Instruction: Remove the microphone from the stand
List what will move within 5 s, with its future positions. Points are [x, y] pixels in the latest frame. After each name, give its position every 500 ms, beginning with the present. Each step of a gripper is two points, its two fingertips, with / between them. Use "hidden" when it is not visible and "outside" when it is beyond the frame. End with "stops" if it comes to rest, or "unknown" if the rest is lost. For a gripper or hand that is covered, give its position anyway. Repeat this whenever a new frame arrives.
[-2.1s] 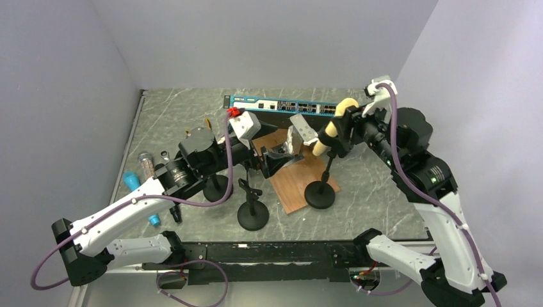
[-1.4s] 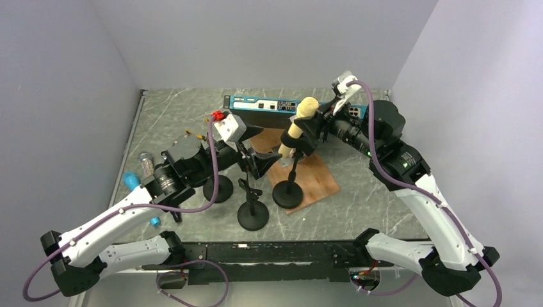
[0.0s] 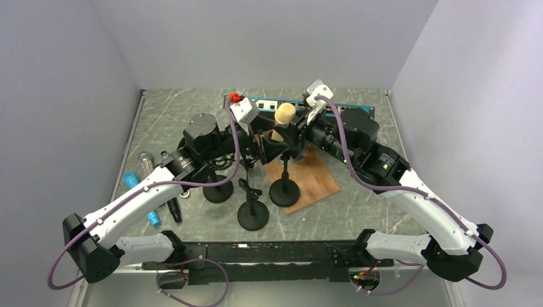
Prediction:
robot's left gripper: [279, 124]/[291, 144] [289, 127]/[294, 138] [288, 120]/[298, 138] [292, 123]/[296, 132] [290, 127]/[292, 137] stops
robot's right gripper: [276, 125]/[288, 114] [280, 128]/[305, 111] [297, 151]/[322, 135] [292, 164]/[314, 146] [288, 160]/[302, 142] [287, 157]/[294, 145] [287, 158]/[294, 146] [287, 160]/[302, 140] [288, 164]/[298, 148] [289, 161]/[297, 149] [286, 166]/[299, 147]

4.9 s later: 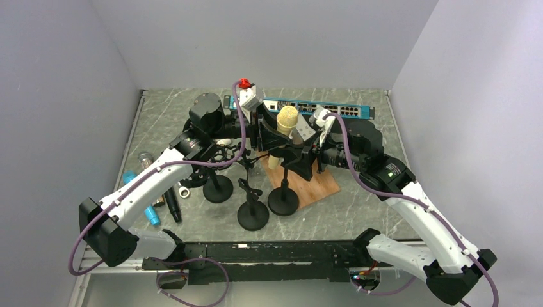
cream microphone: [283, 135] [283, 135] [283, 125] [244, 109] [208, 102] [205, 100] [201, 99] [168, 121] [157, 152] [184, 178] [192, 184]
black round-base microphone stand: [283, 181] [283, 181] [281, 181] [289, 177] [311, 172] [337, 171] [363, 169] [372, 167] [375, 164] stops
robot's left gripper: [291, 131]/[293, 140] [291, 131]/[293, 140] [292, 128]/[293, 137] [267, 99]/[270, 113] [209, 89]/[219, 100] [207, 99]/[218, 108] [207, 96]/[218, 102] [129, 101]/[142, 99] [152, 145]/[161, 141] [186, 170]/[193, 166] [186, 171]/[199, 164]
robot's right gripper: [287, 165]/[299, 147] [289, 162]/[296, 152] [290, 160]/[296, 152] [293, 159]/[301, 150] [325, 147]/[340, 142] [376, 135]/[393, 140] [380, 142]/[395, 151] [372, 140]/[398, 154] [372, 136]/[400, 151] [371, 134]/[400, 148] [370, 134]/[399, 146]

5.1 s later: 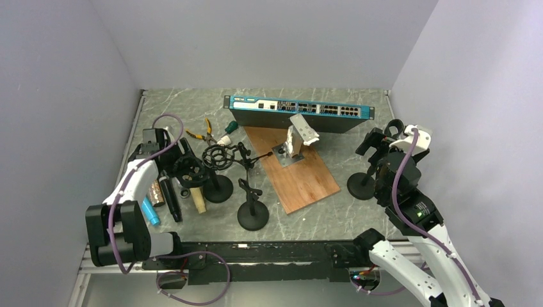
black tripod stand with shock mount: [238, 161] [238, 161] [238, 161] [238, 161] [238, 161] [237, 161] [237, 160] [236, 155] [231, 148] [222, 137] [213, 130]
robot's left gripper: [184, 172]/[200, 164] [168, 158]/[189, 149] [162, 122]/[184, 119] [232, 122]/[247, 142] [231, 137]/[245, 155] [233, 147]/[240, 156] [233, 146]/[238, 152] [232, 135]/[238, 142] [225, 127]/[231, 134] [212, 111]/[218, 117] [191, 103]/[196, 108]
robot's right gripper: [369, 133]/[399, 145] [367, 127]/[398, 138] [357, 121]/[389, 126] [347, 123]/[379, 124] stops

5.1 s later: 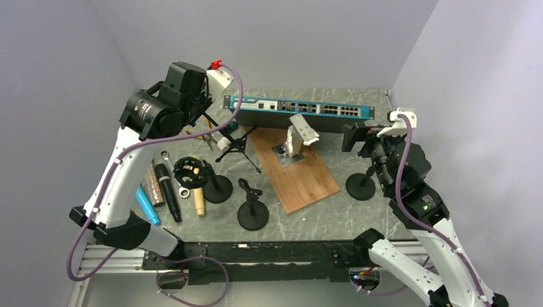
black tripod stand with shock mount: [212, 129] [200, 140] [186, 118] [160, 112] [144, 102] [146, 100] [146, 100] [148, 98] [156, 100] [156, 104] [161, 110]
robot's left gripper: [187, 103]/[193, 108] [177, 113]/[181, 116] [164, 94]/[168, 96] [136, 77]/[139, 79] [123, 71]/[126, 73] [130, 73]/[132, 75] [126, 69]/[128, 71] [131, 70]/[139, 77] [143, 71]/[161, 83] [144, 77]/[163, 86] [151, 93]/[172, 101]

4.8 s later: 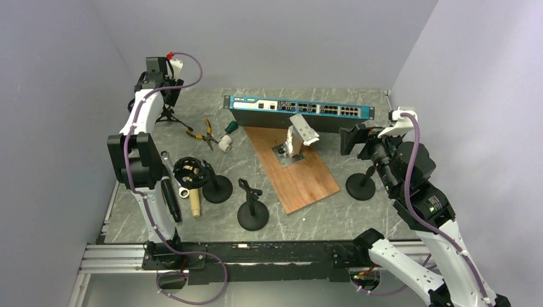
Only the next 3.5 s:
robot's left gripper: [151, 93]/[169, 101] [146, 67]/[173, 74] [173, 56]/[200, 73] [215, 80]/[232, 109] [218, 100]/[233, 131] [218, 113]/[233, 147] [214, 110]/[232, 141] [164, 96]/[197, 117]
robot's right gripper: [341, 128]/[372, 127] [337, 125]/[367, 123] [344, 115]/[376, 114] [377, 111]/[407, 123] [397, 130]/[414, 139] [394, 143]/[405, 151] [380, 139]/[407, 154] [390, 110]/[424, 121]

